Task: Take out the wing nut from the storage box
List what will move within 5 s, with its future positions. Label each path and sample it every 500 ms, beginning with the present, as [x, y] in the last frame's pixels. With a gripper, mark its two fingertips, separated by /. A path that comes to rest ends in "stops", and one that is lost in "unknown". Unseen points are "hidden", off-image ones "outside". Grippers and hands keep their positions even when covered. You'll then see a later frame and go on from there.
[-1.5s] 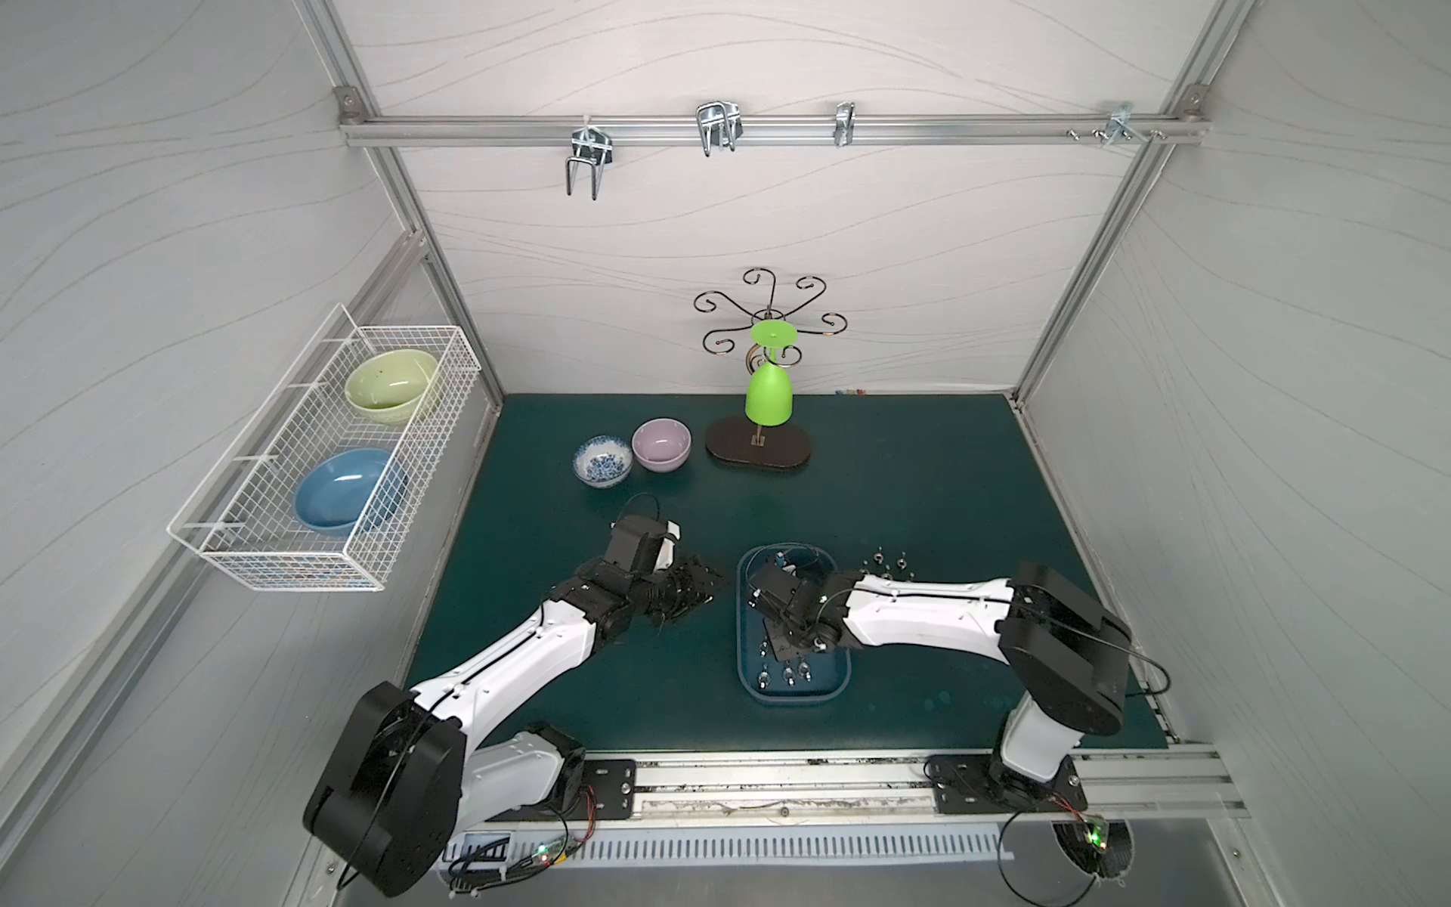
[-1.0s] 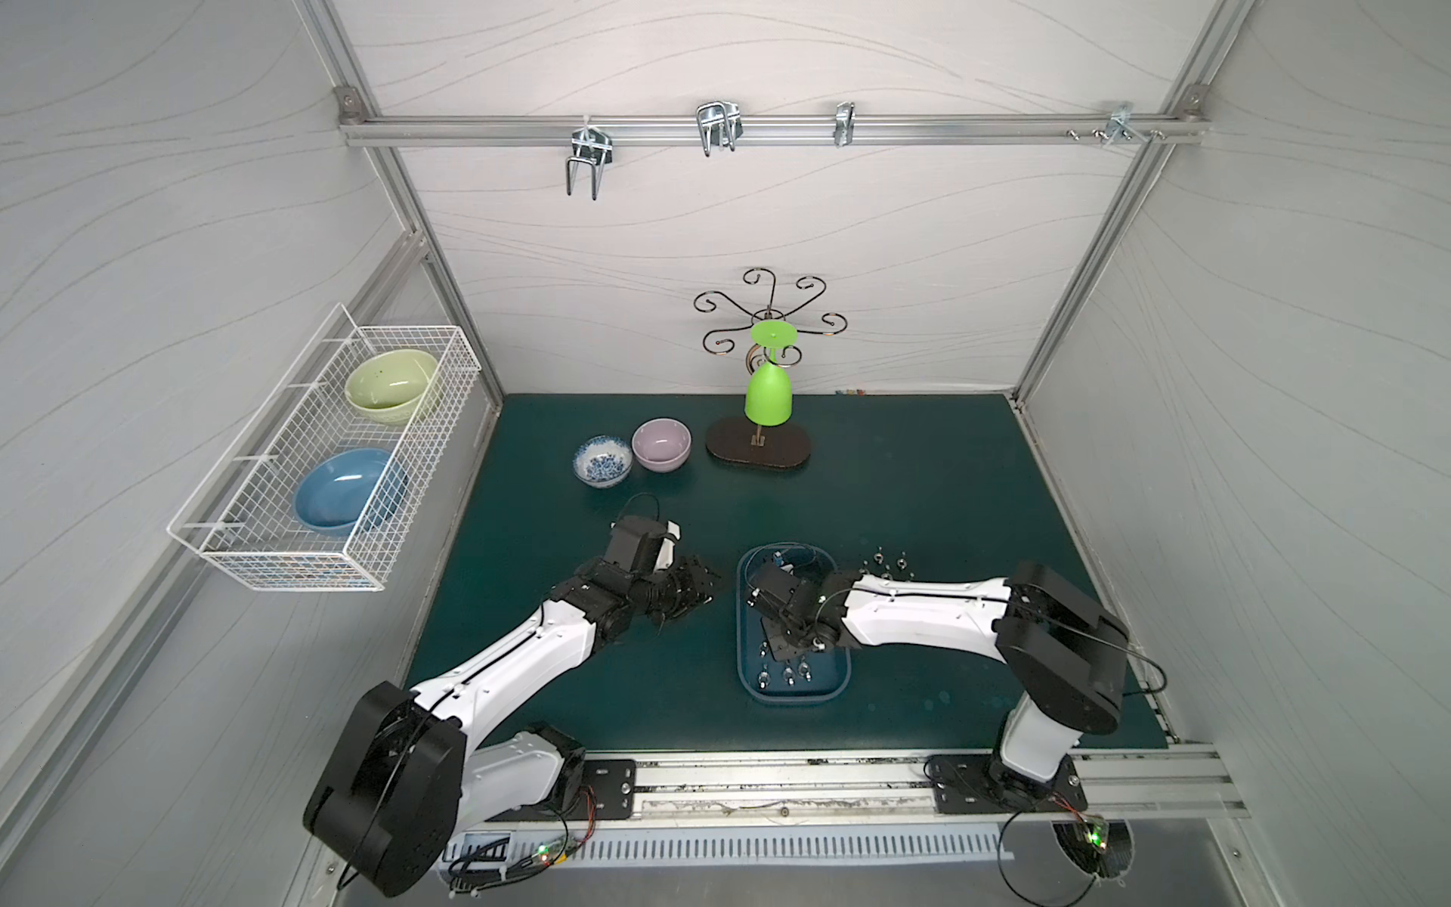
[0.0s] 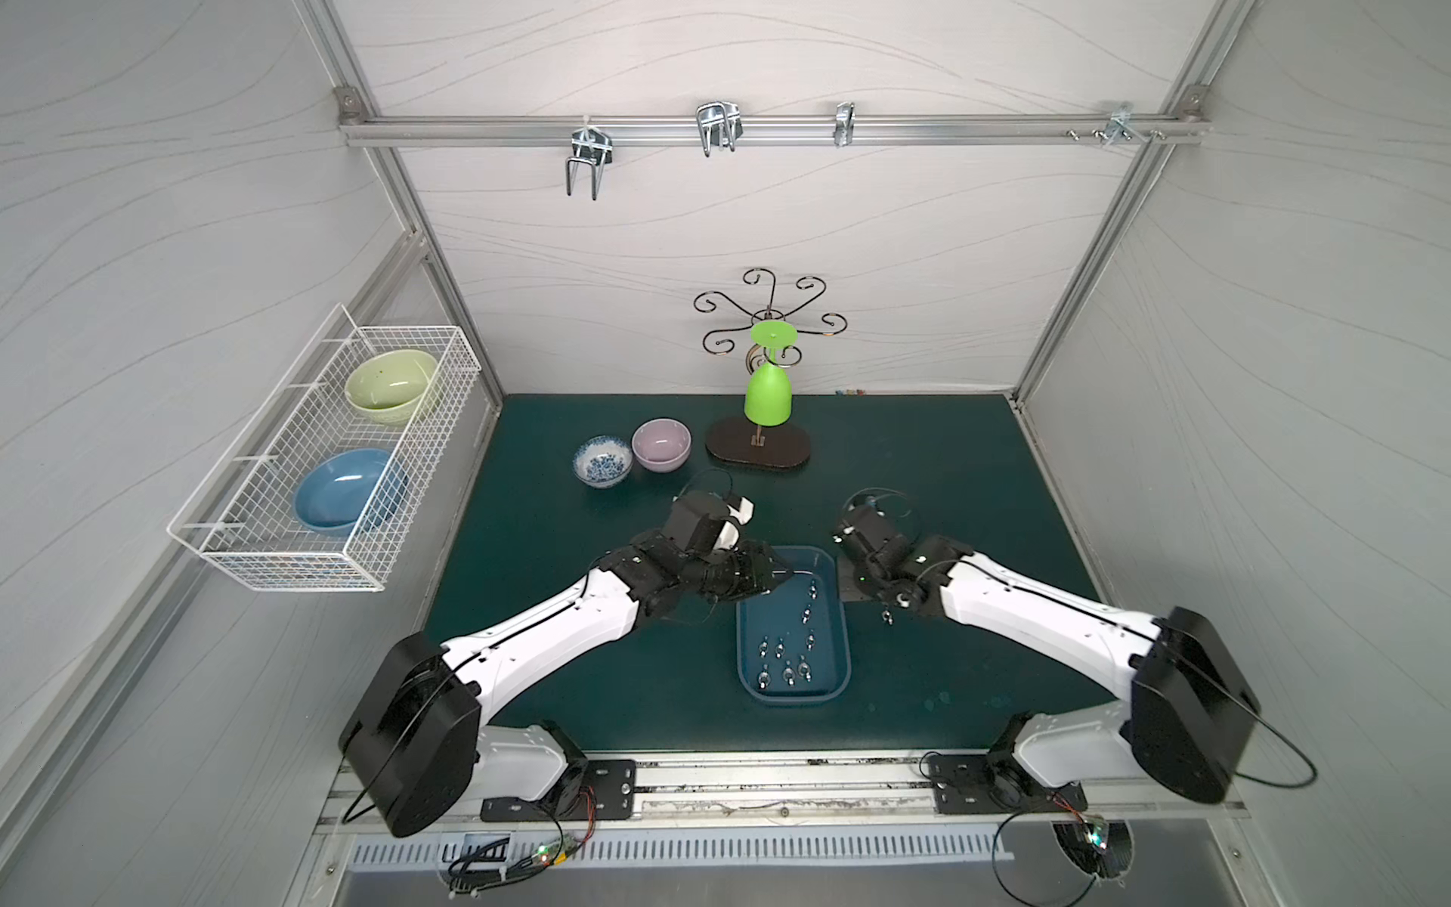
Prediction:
left gripper: [791, 567]/[782, 585] [830, 583]/[819, 603] [868, 599]/[855, 621] [868, 599]/[855, 621] [834, 578]/[823, 596] [772, 570]/[762, 589] [736, 567]/[727, 587] stops
right gripper: [852, 599]/[862, 599] [877, 612]/[886, 612] [902, 626]/[911, 626] [898, 626]/[914, 626] [884, 599]/[898, 599] [845, 606]/[858, 604] [803, 624]/[816, 621] [774, 649]/[788, 644] stops

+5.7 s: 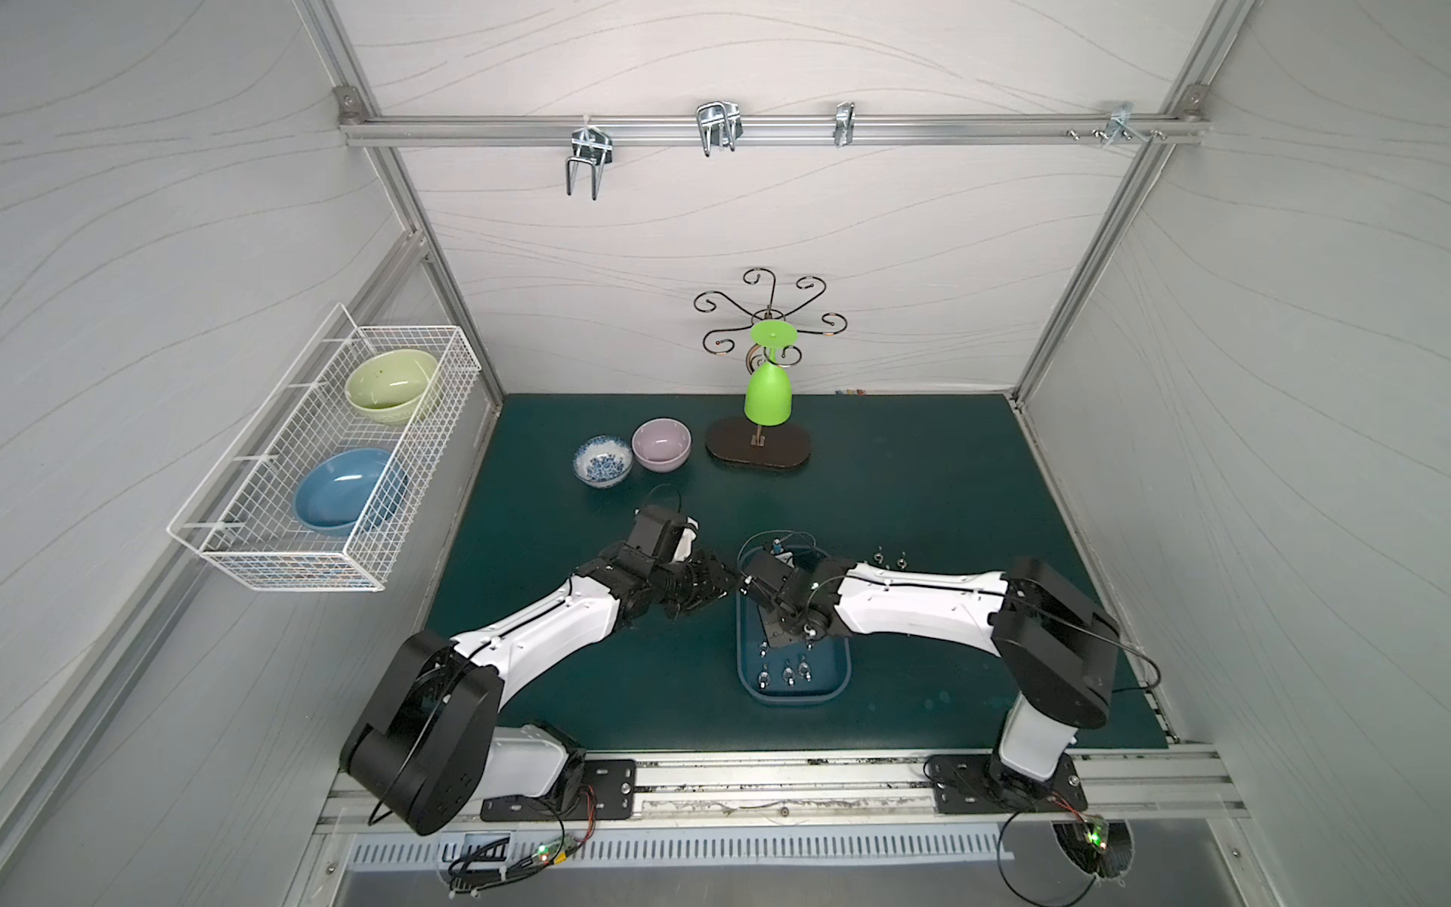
left gripper: [741, 574]/[730, 594] [798, 582]/[785, 602] [848, 594]/[834, 612] [856, 602]/[842, 620] [855, 601]/[841, 619] [833, 585]/[819, 605] [730, 590]/[718, 610] [705, 594]/[694, 614] stops
right gripper: [775, 642]/[784, 639] [850, 618]/[859, 618] [911, 603]/[920, 605] [915, 615]/[924, 617] [911, 618]/[924, 621] [895, 604]/[909, 607] [788, 635]/[801, 632] [755, 651]/[771, 646] [757, 653]/[771, 649] [759, 653]/[769, 650] [761, 629]/[770, 627]

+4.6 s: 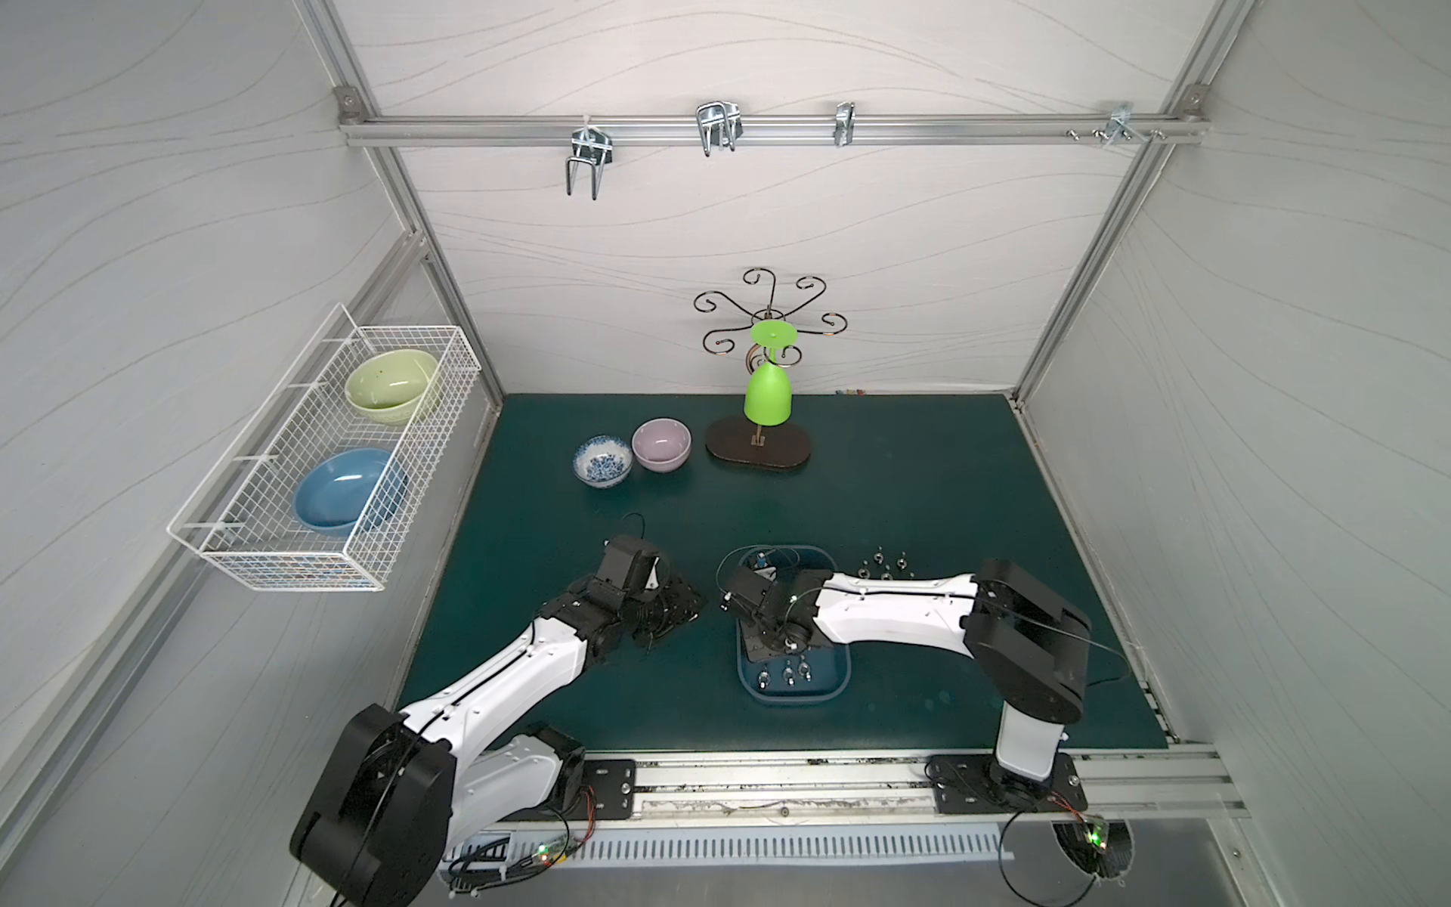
left gripper: [707, 596]/[696, 617] [712, 585]/[701, 605] [796, 556]/[784, 574] [827, 564]/[814, 582] [839, 567]/[825, 585] [835, 568]/[821, 586] [780, 569]/[769, 588] [728, 569]/[719, 590] stops
right gripper: [759, 653]/[769, 651] [762, 624]/[771, 621] [882, 562]/[891, 565] [913, 579]/[922, 582] [924, 584]/[935, 590] [913, 577]/[927, 583] [851, 594]/[865, 596] [795, 616]/[808, 617] stops

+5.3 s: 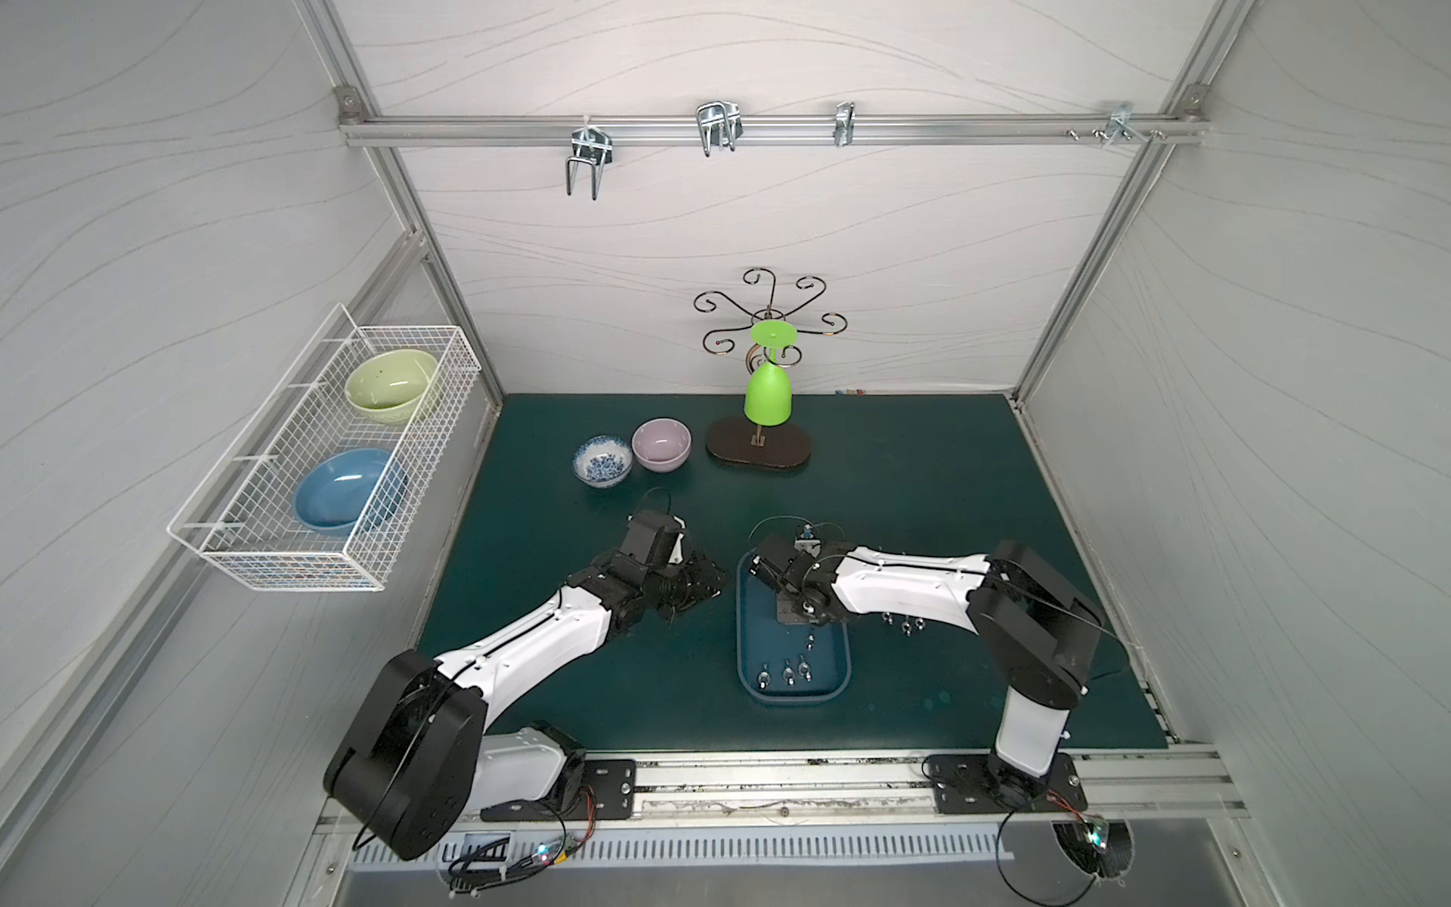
left gripper: [730, 574]/[719, 592] [730, 574]/[719, 594] [728, 571]/[719, 592] [759, 560]/[749, 579] [803, 546]/[791, 564] [811, 554]/[799, 572] [798, 561]/[787, 580] [744, 565]/[735, 587] [713, 589]/[704, 611] [718, 599]/[706, 620] [722, 603]/[711, 623]
right gripper: [787, 621]/[800, 624] [778, 634]/[788, 634] [771, 633]/[780, 633] [832, 589]/[841, 591] [908, 544]/[917, 548] [911, 558]/[921, 563] [903, 558]/[916, 564] [859, 577]/[873, 578] [799, 640]/[812, 641] [784, 662]/[798, 664] [788, 662]/[801, 664]

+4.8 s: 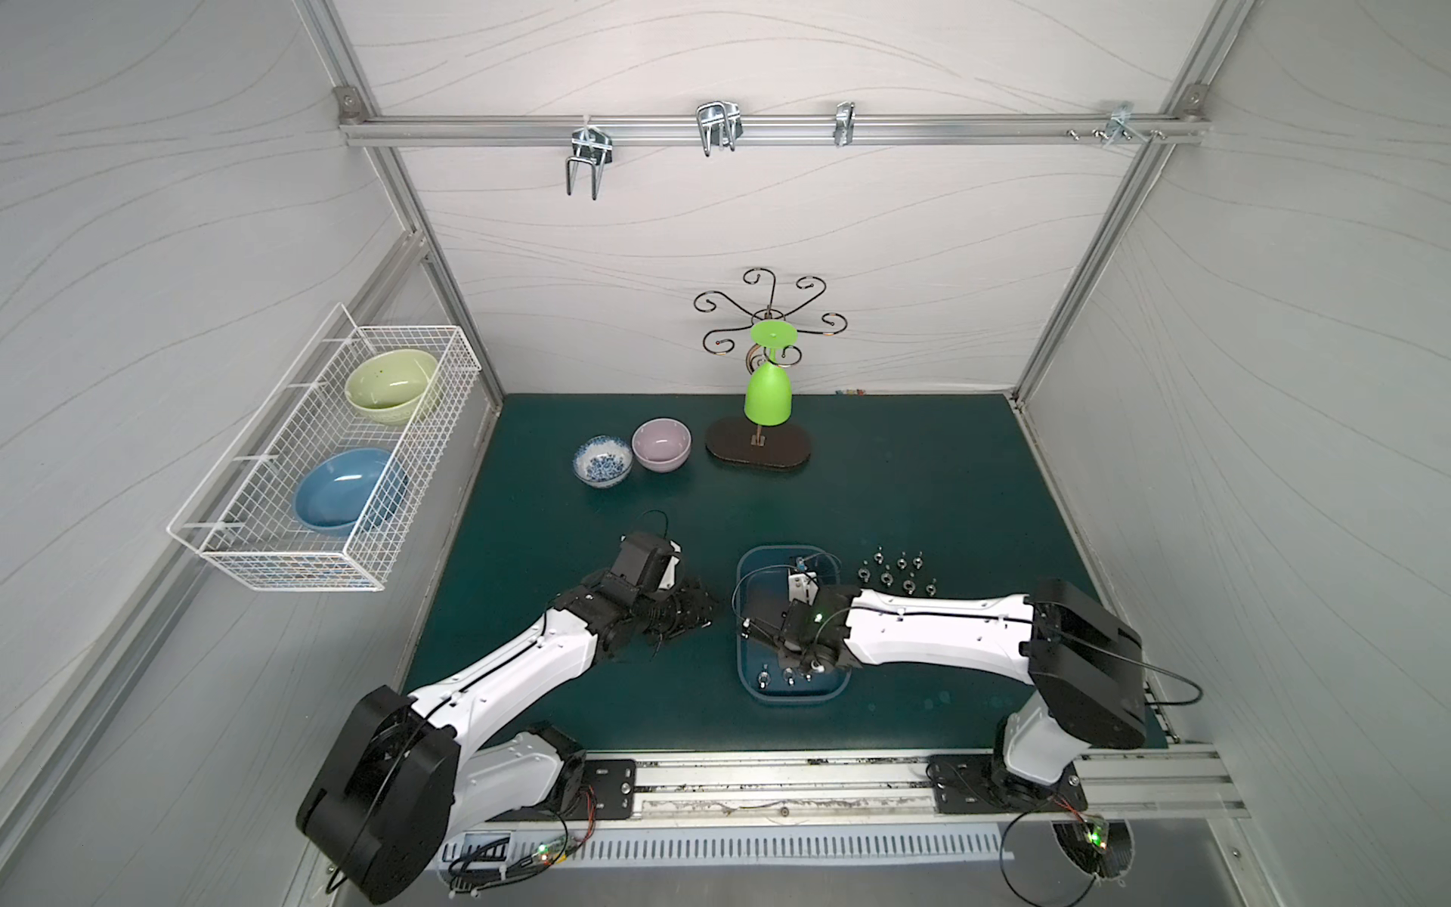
left gripper: [721, 603]/[710, 624] [724, 602]/[713, 622] [728, 601]/[717, 621] [730, 599]/[718, 619] [754, 577]/[742, 597] [812, 577]/[801, 595] [832, 580]/[819, 598] [832, 582]/[819, 600] [827, 589]/[814, 607] [816, 587]/[803, 608] [725, 578]/[717, 599]
right gripper: [787, 664]/[800, 667] [789, 658]/[801, 660] [791, 651]/[803, 653] [793, 651]/[803, 653] [815, 611]/[824, 613] [915, 592]/[924, 596] [944, 602]/[953, 607] [944, 605]/[953, 610] [939, 604]/[952, 610] [927, 594]/[941, 601] [798, 596]/[812, 596]

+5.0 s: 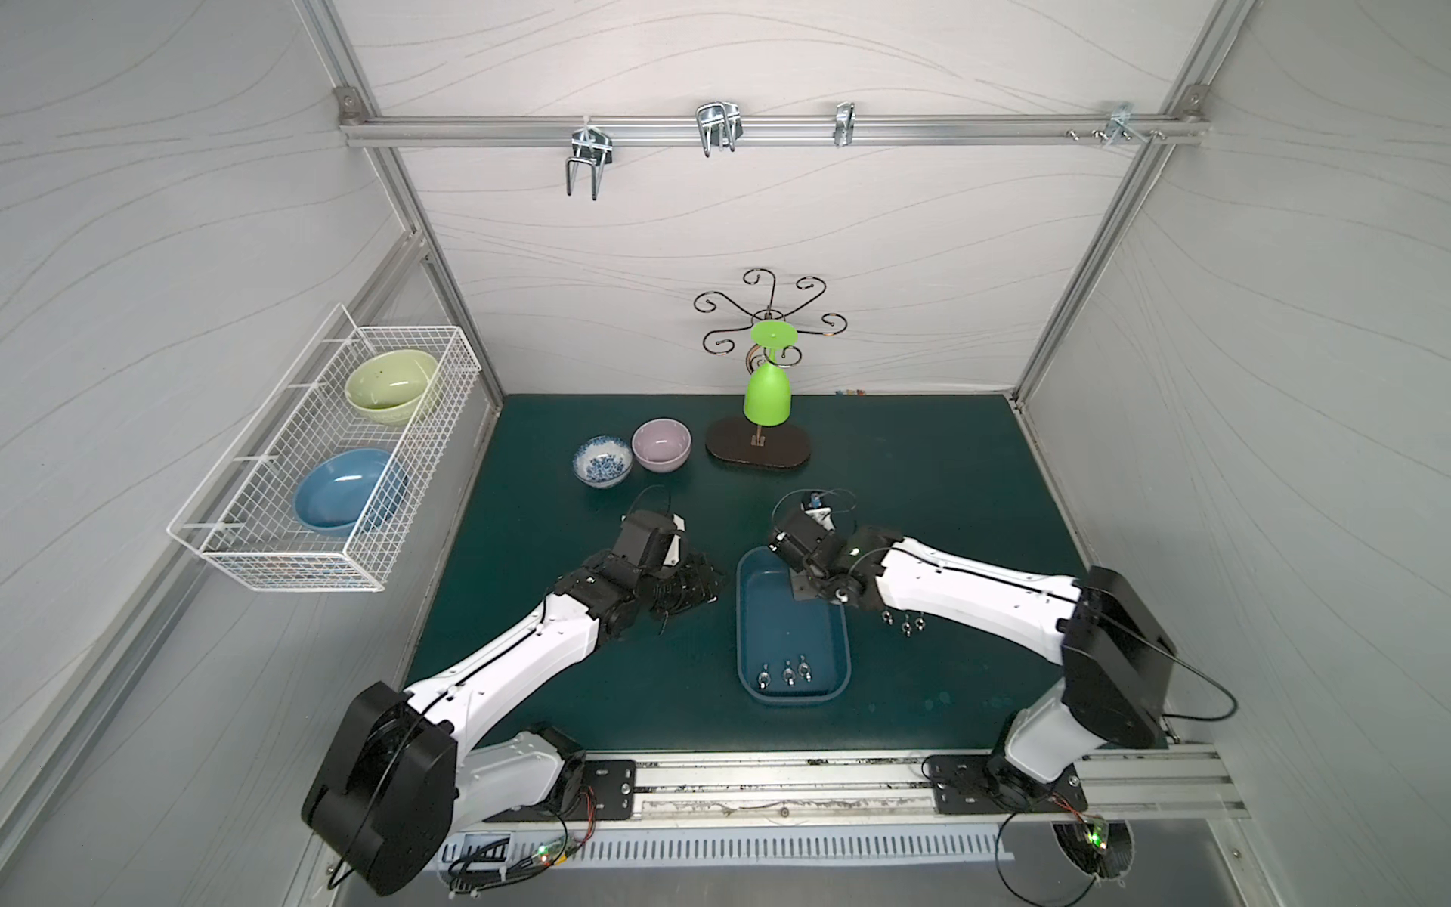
left gripper: [725, 578]/[717, 599] [728, 578]/[717, 599] [728, 578]/[717, 599] [728, 578]/[717, 599] [729, 577]/[718, 597] [753, 565]/[742, 585] [807, 550]/[794, 568] [825, 553]/[812, 571] stops
right gripper: [798, 596]/[812, 596] [794, 592]/[807, 594] [789, 592]/[803, 594] [792, 593]/[803, 596] [791, 601]/[800, 602] [818, 582]/[827, 584] [873, 542]/[882, 547] [892, 535]/[901, 540] [888, 535]/[897, 539] [882, 533]/[896, 537] [882, 524]/[896, 528]

